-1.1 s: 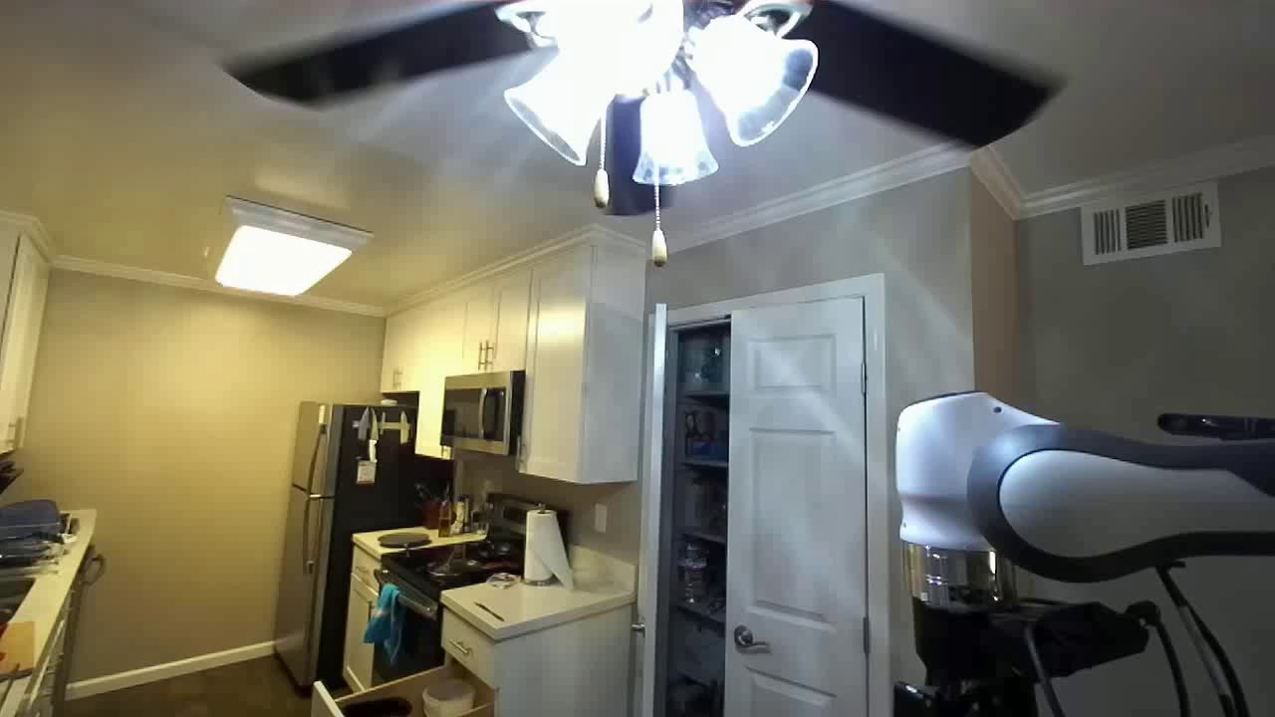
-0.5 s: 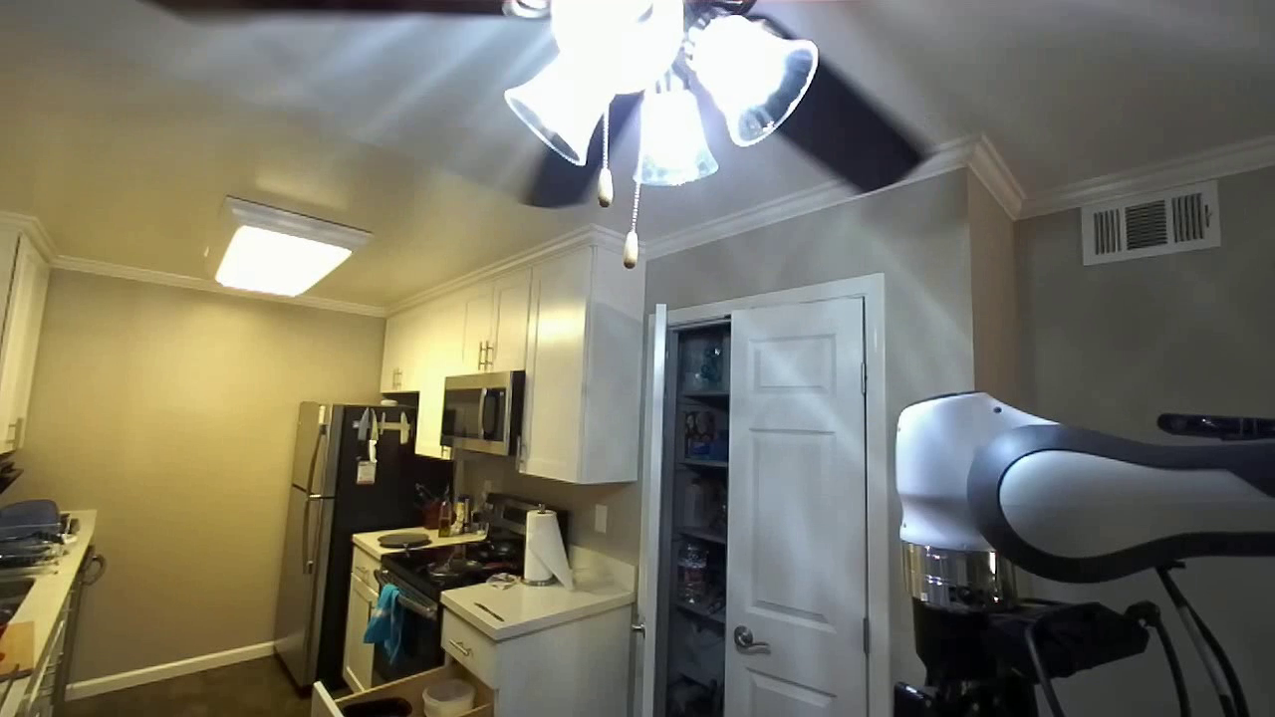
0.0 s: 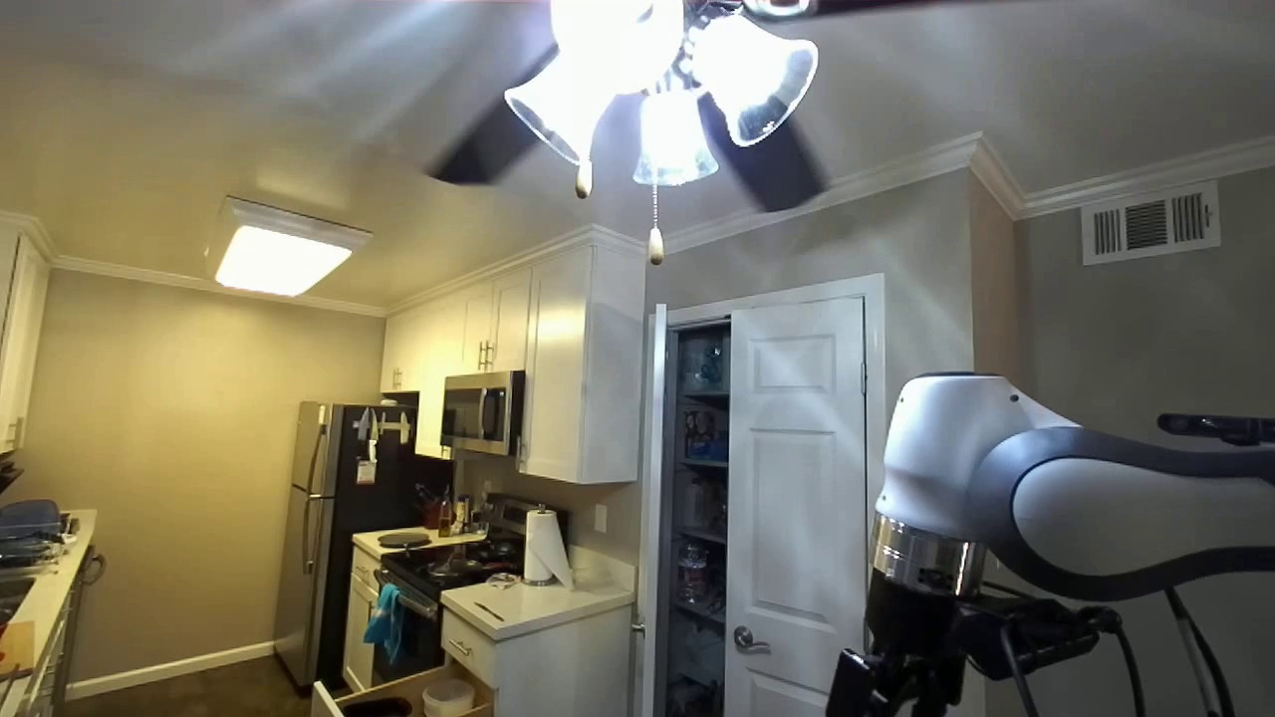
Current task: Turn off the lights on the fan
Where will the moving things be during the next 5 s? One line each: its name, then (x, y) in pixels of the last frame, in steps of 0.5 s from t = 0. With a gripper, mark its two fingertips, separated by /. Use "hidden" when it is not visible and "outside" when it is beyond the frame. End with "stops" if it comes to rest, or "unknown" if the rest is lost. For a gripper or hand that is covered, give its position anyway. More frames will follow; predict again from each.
gripper: outside (790, 663)/(733, 683) (710, 525)/(656, 538) (683, 434)/(628, 438) (681, 436)/(626, 441) (667, 399)/(614, 396) (645, 344)/(593, 334) (650, 274)/(598, 254) (661, 227)/(609, 204) (651, 235)/(596, 216) (650, 236)/(602, 220)

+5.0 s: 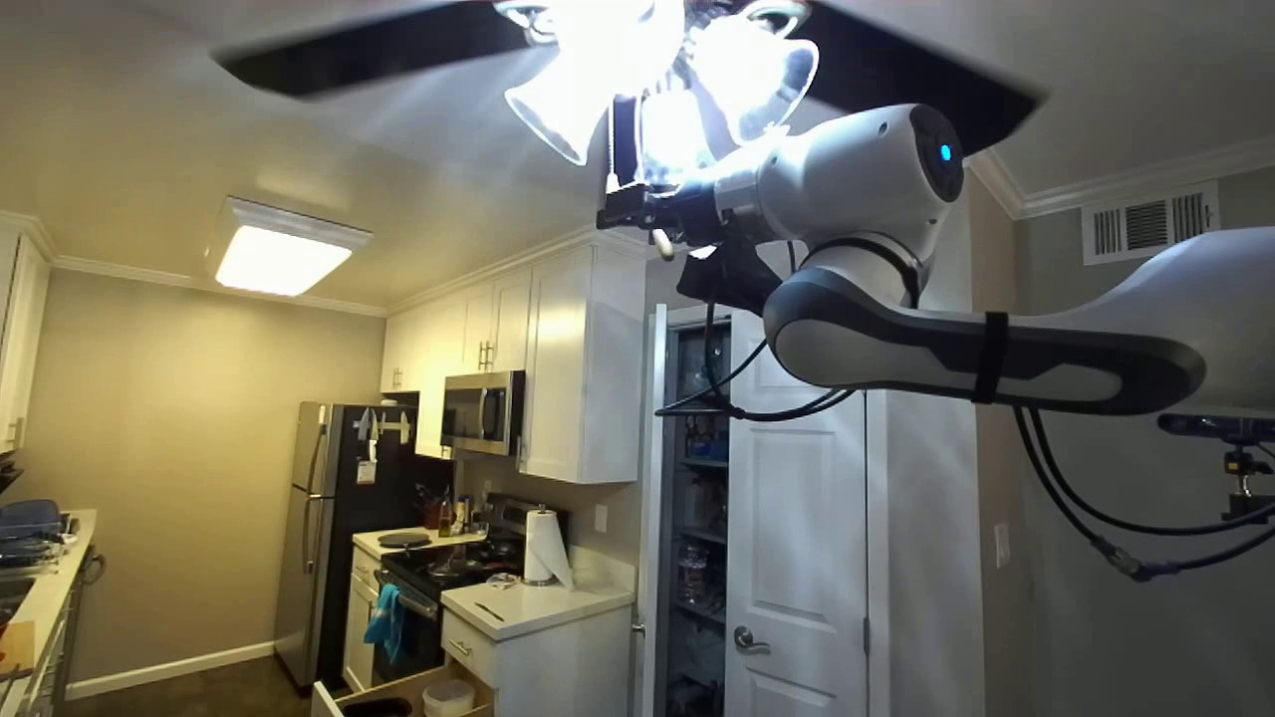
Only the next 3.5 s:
gripper: (650, 236)/(602, 220) (641, 233)/(620, 226) (634, 234)/(630, 233) (636, 245)/(633, 244) (638, 246)/(634, 245) (651, 264)/(620, 258) (675, 312)/(621, 309) (686, 323)/(633, 321)

